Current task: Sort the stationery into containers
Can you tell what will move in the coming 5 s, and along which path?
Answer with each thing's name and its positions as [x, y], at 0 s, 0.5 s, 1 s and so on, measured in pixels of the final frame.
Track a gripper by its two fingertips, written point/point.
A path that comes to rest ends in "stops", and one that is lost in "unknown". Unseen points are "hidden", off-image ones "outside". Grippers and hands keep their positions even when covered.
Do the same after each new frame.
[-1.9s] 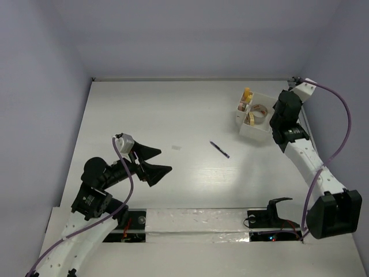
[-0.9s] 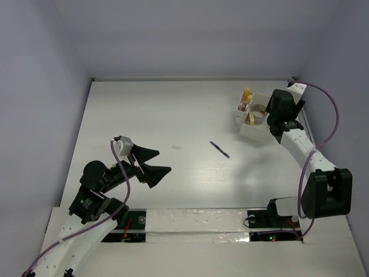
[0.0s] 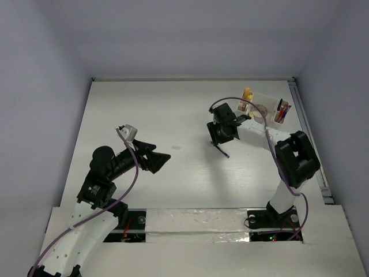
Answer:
purple pen: [220, 149] [218, 149] [210, 143] [160, 147] [158, 145] [155, 144] [153, 143] [148, 142] stops
robot's left gripper: [156, 145]/[170, 155] [155, 145]/[169, 153] [154, 144]/[168, 150] [152, 143]/[166, 147] [157, 143]/[161, 145] [160, 144]/[161, 145] [157, 143]/[158, 144] [152, 142]/[153, 143] [149, 140]/[150, 141] stops
robot's right gripper: [214, 143]/[222, 141] [213, 143]/[214, 142] [205, 135]/[205, 135] [155, 135]/[155, 135] [154, 134]/[154, 134] [154, 133]/[154, 133] [170, 128]/[172, 126] [176, 135]/[183, 131] [171, 147]/[179, 136] [173, 150]/[177, 144] [174, 146]/[175, 145]

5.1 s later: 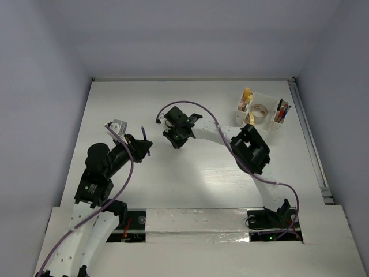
purple pen: [146, 141] [156, 143] [160, 145] [160, 145] [160, 145] [160, 145] [160, 145] [160, 145] [159, 144] [159, 144] [159, 147]
clear pen cap: hidden hidden [170, 114] [161, 115] [156, 120] [157, 119] [157, 119] [157, 119] [156, 121] [155, 123] [157, 127]
robot's left gripper: [150, 141]/[151, 141] [162, 144]/[163, 145] stops
robot's right gripper: [176, 146]/[177, 145] [173, 120]/[175, 120] [169, 110]/[170, 110] [160, 112]/[161, 112] [155, 116]/[156, 116] [155, 117]/[156, 117] [156, 115]/[157, 115] [156, 115]/[157, 115] [155, 117]/[156, 116] [154, 120]/[155, 120] [154, 125]/[155, 125]

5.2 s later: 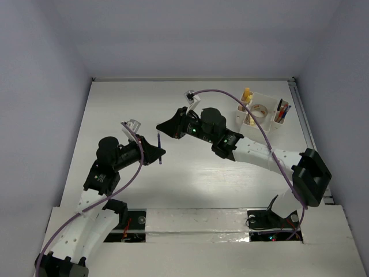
purple pen: [160, 148] [160, 151] [160, 152] [159, 149] [160, 147] [161, 143] [161, 139] [167, 150] stops
clear pen cap: [158, 129] [158, 132] [159, 133] [159, 131] [160, 128] [161, 124] [158, 121] [166, 132] stops
robot's left gripper: [163, 149]/[164, 149] [164, 151]/[165, 152] [163, 152]/[164, 153] [163, 149]/[164, 150] [163, 149]/[164, 149] [163, 141]/[164, 141] [167, 143]/[167, 143] [172, 153]/[172, 154] [173, 153]/[173, 153] stops
robot's right gripper: [156, 127]/[158, 127] [156, 132]/[157, 132] [157, 134]/[158, 133] [157, 132]/[158, 131] [159, 141]/[159, 141] [165, 150]/[168, 148] [175, 141]/[182, 134] [165, 132]/[168, 122] [162, 132]/[164, 126] [160, 133]/[161, 131] [160, 132]/[161, 130]

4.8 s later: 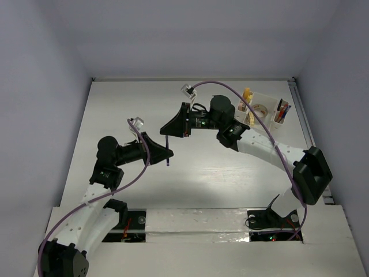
purple pen: [167, 149] [170, 146] [170, 148] [174, 150] [228, 126] [279, 104] hidden hidden hidden hidden [283, 111]
clear pen cap: [167, 131] [172, 128] [172, 130] [171, 133] hidden hidden hidden hidden hidden hidden [286, 104]
robot's left gripper: [173, 151]/[173, 152] [175, 148]/[175, 148] [175, 148]/[176, 148] [171, 144]/[175, 149] [164, 144]/[174, 156] [166, 148]/[176, 162] [165, 150]/[176, 164] [164, 149]/[176, 162] [160, 145]/[173, 157] [148, 134]/[165, 143] [135, 118]/[154, 127]
robot's right gripper: [160, 133]/[160, 131] [165, 129]/[165, 128] [167, 128]/[167, 127] [166, 128]/[167, 127] [221, 93]/[223, 93] [294, 87]/[297, 88] [297, 88]/[299, 89] [285, 98]/[298, 104] [280, 80]/[299, 91] [250, 107]/[262, 107] [261, 118]/[275, 110]

